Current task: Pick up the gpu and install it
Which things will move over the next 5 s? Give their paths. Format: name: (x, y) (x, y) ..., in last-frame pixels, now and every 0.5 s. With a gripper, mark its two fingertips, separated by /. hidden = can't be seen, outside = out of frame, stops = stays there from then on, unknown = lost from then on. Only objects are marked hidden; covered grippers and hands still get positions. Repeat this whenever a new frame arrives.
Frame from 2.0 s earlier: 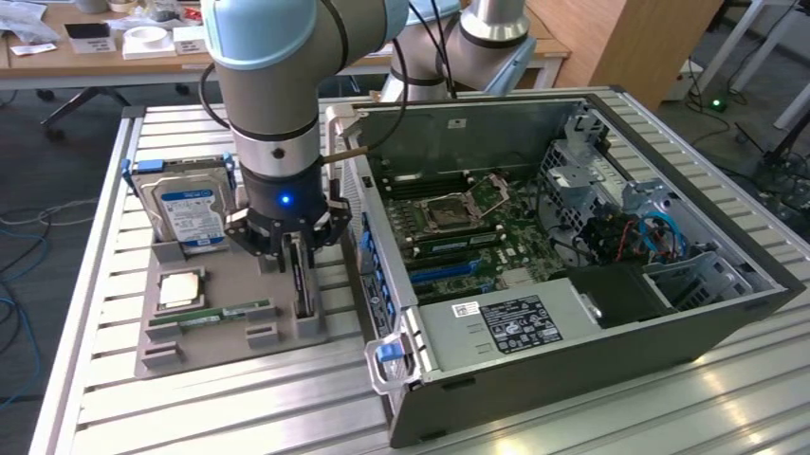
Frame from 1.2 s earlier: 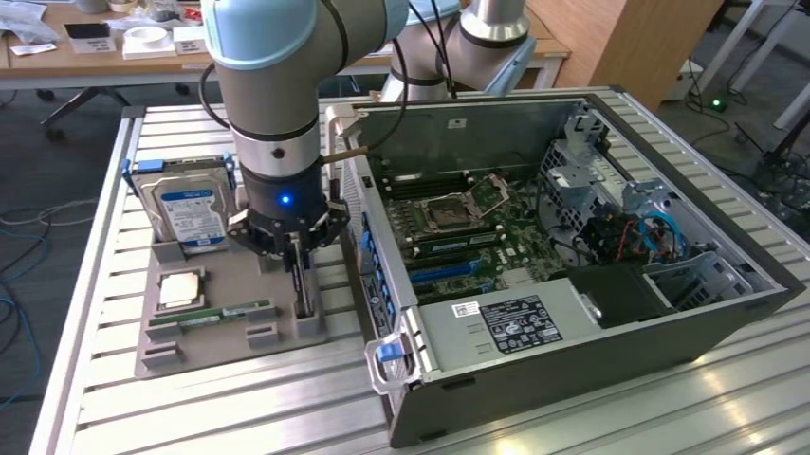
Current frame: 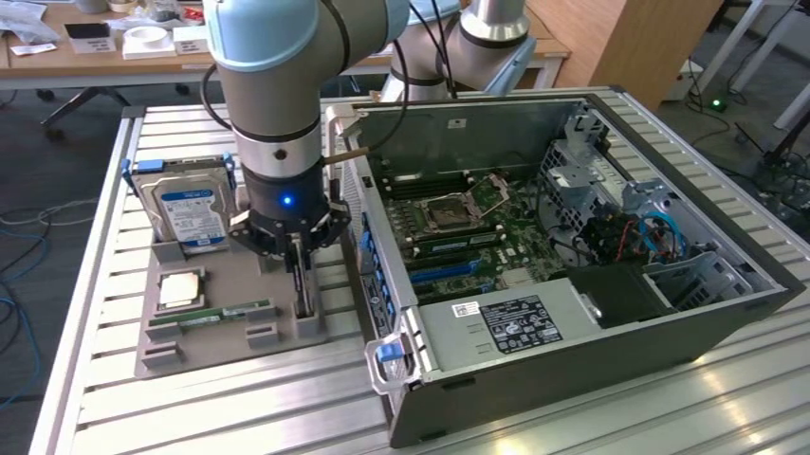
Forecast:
graphics card: (299, 269) (299, 269) (299, 269) (299, 269) (299, 269) (299, 269) (299, 268) (299, 266) (298, 261) (297, 255) (296, 247)
gripper: (305, 260)/(291, 262) (305, 260)/(291, 262) (305, 260)/(291, 262) (305, 260)/(291, 262) (305, 260)/(291, 262) (305, 260)/(291, 262) (304, 259)/(291, 261) (304, 257)/(291, 258) (304, 252)/(290, 254) (303, 245)/(289, 247) (302, 238)/(288, 240)

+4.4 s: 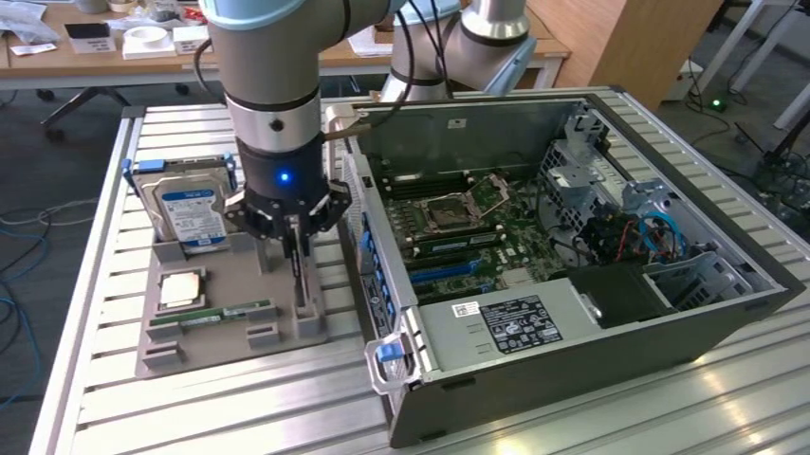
graphics card: (297, 257) (296, 249) (295, 242) (294, 233) (293, 222) (291, 209) (290, 196) (288, 181) (287, 169) (286, 159) (284, 153)
gripper: (303, 247)/(289, 248) (302, 240)/(288, 241) (301, 233)/(287, 235) (300, 226)/(286, 228) (299, 216)/(284, 218) (298, 205)/(283, 206) (297, 192)/(281, 193) (295, 178)/(279, 180) (294, 168)/(277, 169) (293, 158)/(276, 160) (292, 149)/(275, 151)

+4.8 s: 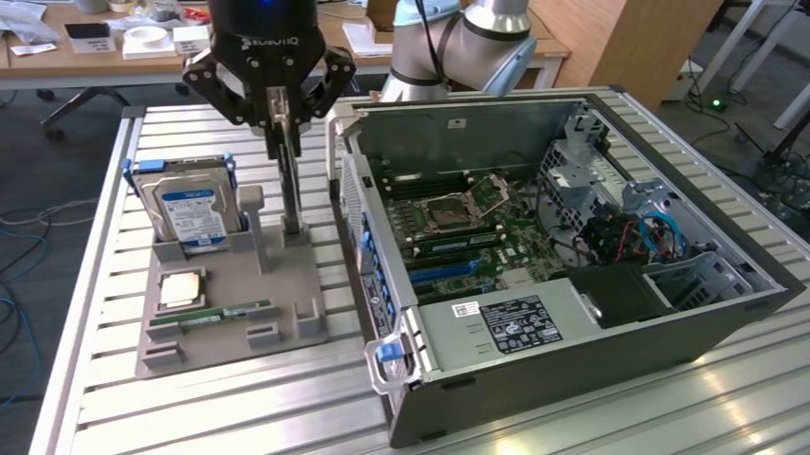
graphics card: (285, 154) (284, 151) (286, 148) (291, 147) (310, 145) (330, 143) (349, 141) (371, 139) (394, 136) (413, 134) (433, 132)
gripper: (293, 152)/(275, 154) (292, 148)/(274, 150) (292, 148)/(274, 150) (299, 147)/(281, 149) (311, 145)/(293, 147) (330, 143)/(313, 145) (350, 140)/(333, 142) (371, 138)/(355, 139) (392, 135)/(376, 136) (412, 132)/(397, 133) (432, 129)/(417, 131)

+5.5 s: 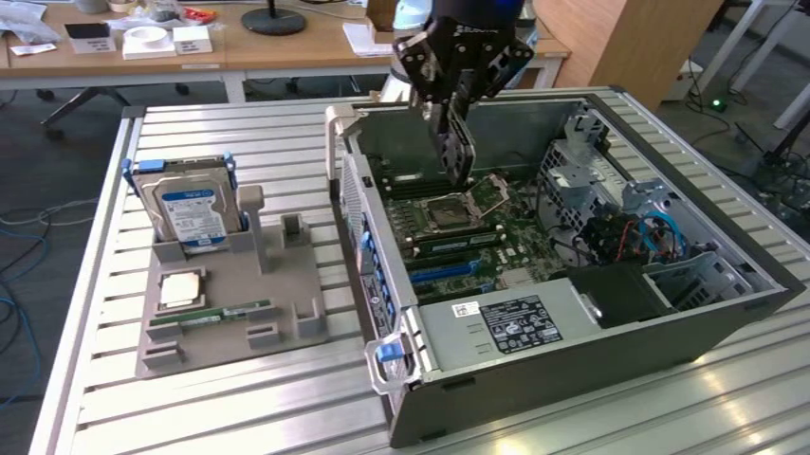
graphics card: (453, 130) (470, 127) (487, 125) (504, 122) (520, 120) (536, 118) (550, 116) (557, 116) (565, 115) (572, 114) (578, 114)
gripper: (451, 128)/(437, 129) (470, 126)/(456, 127) (488, 124)/(475, 125) (506, 123)/(493, 124) (523, 121)/(511, 122) (540, 120)/(528, 120) (557, 118)/(545, 119) (572, 117)/(561, 118) (578, 116)/(566, 117) (582, 119)/(571, 120) (584, 120)/(572, 121)

